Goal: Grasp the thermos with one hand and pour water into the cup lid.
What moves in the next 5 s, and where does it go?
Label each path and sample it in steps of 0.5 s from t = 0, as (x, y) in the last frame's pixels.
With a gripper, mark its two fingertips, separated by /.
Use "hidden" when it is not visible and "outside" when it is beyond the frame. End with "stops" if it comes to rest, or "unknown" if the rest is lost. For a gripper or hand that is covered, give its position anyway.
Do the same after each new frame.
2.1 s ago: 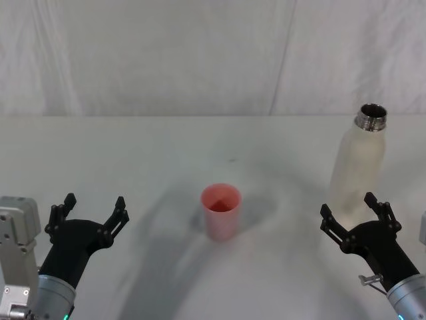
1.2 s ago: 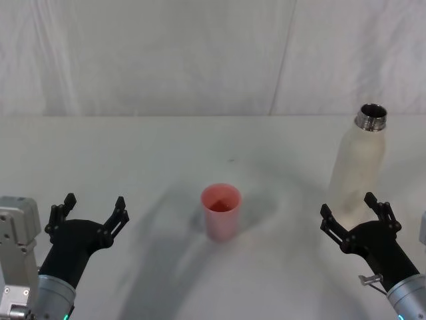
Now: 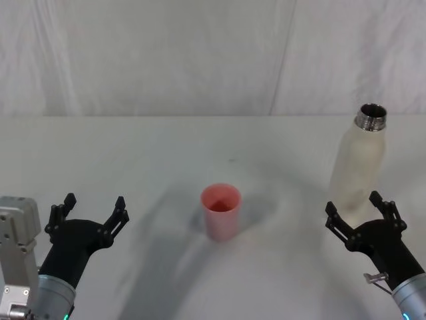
cream thermos bottle: (356, 169) (356, 169) (356, 169) (356, 169) (356, 169) (356, 169) (357, 169) (358, 169) (358, 165) (357, 142) (346, 131)
robot's right gripper: (329, 203)/(370, 195) (338, 195)/(379, 189) (340, 186)/(381, 180) (340, 178)/(380, 170) (338, 174)/(378, 167) (338, 169)/(377, 161) (335, 163)/(373, 155) (335, 164)/(373, 156) (335, 163)/(372, 155) (335, 137)/(374, 122) (321, 137)/(358, 113)

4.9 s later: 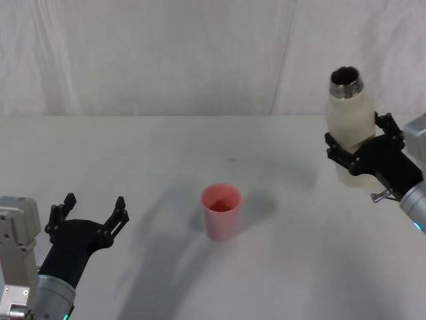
cream thermos bottle: (353, 129) (321, 137) (288, 145) (285, 163) (288, 166) (289, 165) (289, 164) (288, 161) (288, 157) (290, 152) (290, 150)
robot's right gripper: (327, 134)/(365, 113) (296, 146)/(327, 114) (276, 163)/(299, 126) (267, 181)/(283, 143) (270, 183)/(283, 146) (271, 184)/(281, 147) (272, 182)/(280, 145) (271, 179)/(278, 143) (273, 175)/(278, 139) (273, 170)/(278, 135) (274, 169)/(278, 133)

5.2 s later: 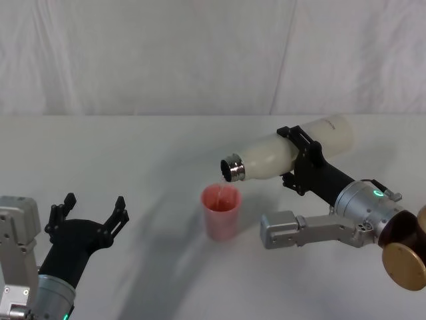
cream thermos bottle: (291, 149) (293, 148) (293, 147) (294, 146) (295, 147) (295, 144) (296, 140) (297, 136) (302, 134) (311, 131) (331, 131)
robot's right gripper: (274, 168)/(279, 132) (276, 166)/(281, 131) (277, 166)/(282, 130) (277, 165)/(282, 130) (277, 165)/(285, 129) (277, 165)/(288, 128) (275, 160)/(292, 122) (277, 153)/(301, 116) (278, 148)/(307, 113) (288, 143)/(322, 111) (304, 135)/(342, 108)

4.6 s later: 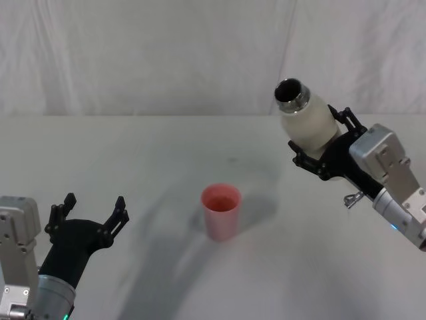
cream thermos bottle: (313, 131) (335, 131) (358, 135) (373, 147) (373, 157) (371, 165) (370, 172) (370, 176) stops
robot's right gripper: (291, 141)/(326, 110) (310, 133)/(349, 108) (332, 139)/(373, 121) (346, 146)/(387, 133) (346, 155)/(386, 144) (344, 162)/(382, 153) (344, 167)/(383, 158) (345, 171)/(383, 163) stops

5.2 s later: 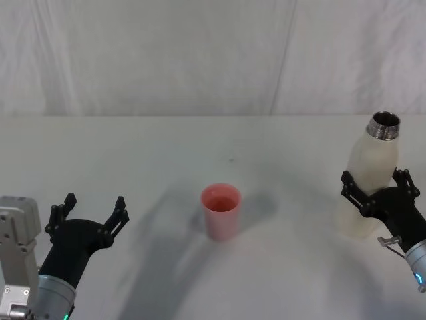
robot's right gripper: (345, 173)/(385, 164) (343, 173)/(383, 165) (344, 176)/(384, 167) (348, 177)/(389, 168) (350, 179)/(391, 170) (347, 181)/(387, 172) (346, 184)/(387, 175) (350, 188)/(391, 178) (353, 192)/(395, 183) (356, 201)/(398, 191) (346, 209)/(387, 198)

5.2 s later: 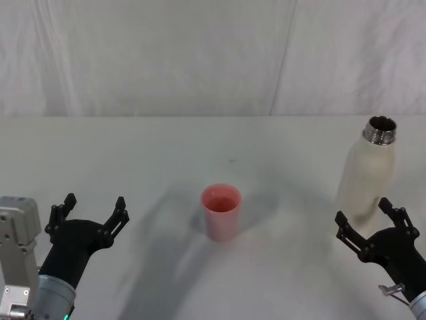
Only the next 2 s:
robot's right gripper: (339, 213)/(380, 201) (329, 217)/(370, 206) (316, 221)/(356, 209) (307, 223)/(346, 210) (308, 223)/(347, 210)

